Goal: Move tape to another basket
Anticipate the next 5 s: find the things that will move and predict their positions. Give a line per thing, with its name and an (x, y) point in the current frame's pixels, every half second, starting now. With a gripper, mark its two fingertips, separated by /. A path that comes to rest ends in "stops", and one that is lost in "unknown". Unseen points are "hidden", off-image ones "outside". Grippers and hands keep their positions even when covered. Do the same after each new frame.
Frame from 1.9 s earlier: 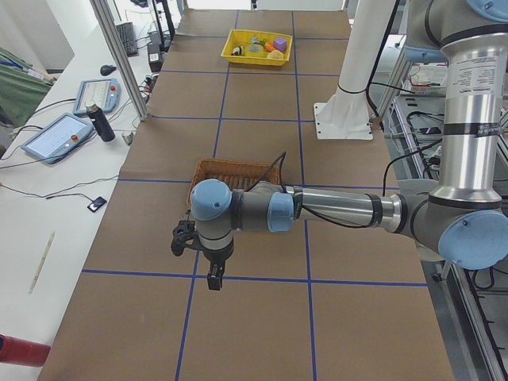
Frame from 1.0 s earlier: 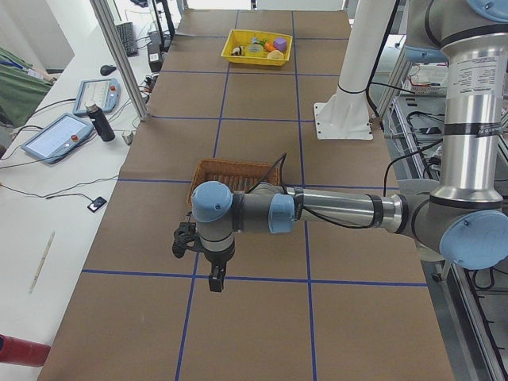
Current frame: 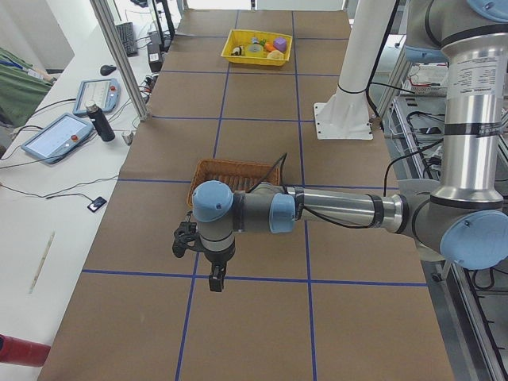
robot's left gripper: (220, 287)/(226, 257) (219, 286)/(226, 257) (217, 283)/(224, 254) (212, 276)/(220, 248) (209, 275)/(219, 247) (211, 278)/(220, 250) (210, 278)/(220, 251) (208, 279)/(218, 251) (207, 278)/(217, 251) (205, 277)/(215, 249) (204, 276)/(214, 248)
robot's right gripper: (254, 10)/(254, 2) (253, 9)/(254, 1) (249, 7)/outside (241, 12)/(240, 6) (245, 31)/(240, 25) (249, 39)/(242, 34) (251, 45)/(244, 42) (250, 51)/(245, 49) (250, 53)/(244, 51) (250, 51)/(248, 50) (250, 47)/(248, 46)

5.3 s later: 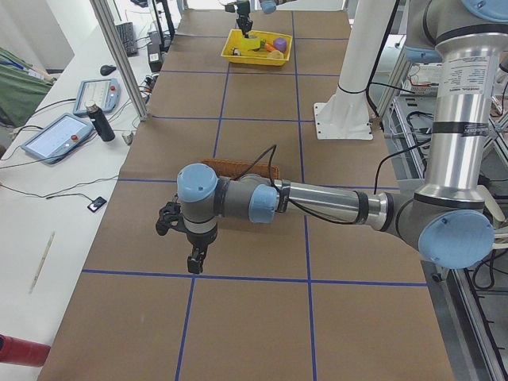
yellow tape roll: (251, 43) (240, 46) (239, 54) (246, 60) (256, 56) (266, 52) (272, 48) (277, 45) (278, 44) (278, 47) (278, 49)
robot's left gripper: (199, 269)/(209, 242) (181, 247)/(191, 221) (168, 227)/(175, 201) (183, 183)/(182, 157) (208, 129)/(199, 106) (238, 98)/(228, 76) (247, 76)/(241, 52) (250, 63)/(246, 41) (262, 63)/(258, 42) (269, 61)/(264, 41) (273, 56)/(269, 37)
robot's right gripper: (247, 42)/(245, 41) (237, 43)/(236, 43) (237, 57)/(237, 56) (246, 64)/(247, 65) (254, 63)/(254, 65) (267, 59)/(267, 63) (274, 57)/(274, 61) (277, 54)/(278, 58) (277, 54)/(277, 58) (277, 57)/(277, 60) (276, 59)/(277, 63)

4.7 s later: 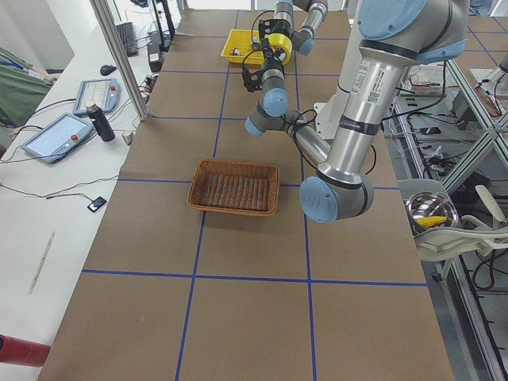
yellow tape roll: (278, 48) (278, 49) (278, 50) (279, 51) (279, 52) (279, 53) (282, 53) (275, 57) (269, 60) (233, 75) (216, 95)
robot's left gripper: (271, 59)/(266, 40) (275, 55)/(270, 37) (278, 54)/(273, 35) (279, 51)/(274, 33) (278, 49)/(275, 34) (278, 47)/(276, 38) (279, 45)/(277, 41) (279, 48)/(277, 43) (268, 53)/(267, 48) (226, 63)/(226, 57) (212, 85)/(213, 79)
robot's right gripper: (276, 58)/(276, 62) (277, 59)/(277, 63) (277, 60)/(277, 64) (278, 61)/(278, 64) (279, 60)/(279, 64) (279, 58)/(280, 66) (279, 50)/(281, 67) (269, 46)/(270, 63) (238, 41)/(237, 53) (213, 29)/(214, 33) (204, 16)/(205, 15)

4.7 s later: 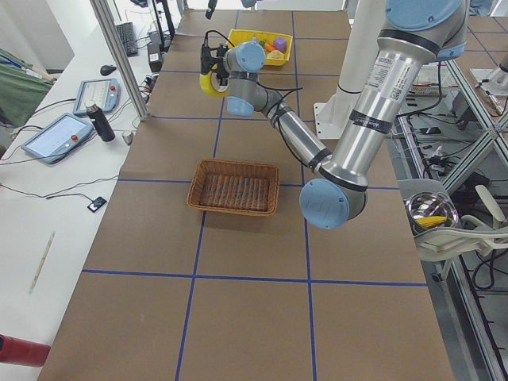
yellow tape roll: (214, 83) (217, 107) (220, 130) (225, 151) (229, 171) (228, 180) (235, 184) (234, 186) stops
robot's left gripper: (215, 72)/(216, 66) (215, 100)/(215, 95) (224, 130)/(224, 126) (233, 153)/(234, 149) (232, 168)/(233, 164) (232, 177)/(232, 174) (238, 181)/(238, 177) (237, 184)/(239, 173) (226, 177)/(230, 160) (201, 183)/(209, 163) (198, 233)/(205, 208)
robot's right gripper: (207, 21)/(208, 23) (204, 14)/(205, 9) (214, 15)/(213, 7) (225, 19)/(224, 11) (229, 22)/(228, 14) (230, 22)/(228, 15) (230, 22)/(229, 15) (230, 22)/(229, 15) (230, 21)/(229, 14) (235, 18)/(233, 12) (244, 9)/(242, 3)

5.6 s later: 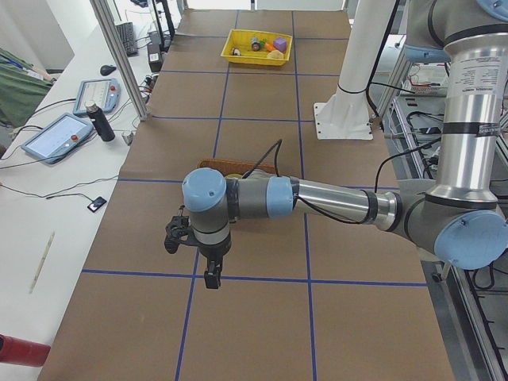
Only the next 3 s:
robot's left gripper: (217, 284)/(222, 254) (226, 302)/(230, 270) (223, 301)/(225, 270) (222, 299)/(226, 268) (222, 292)/(225, 263) stops

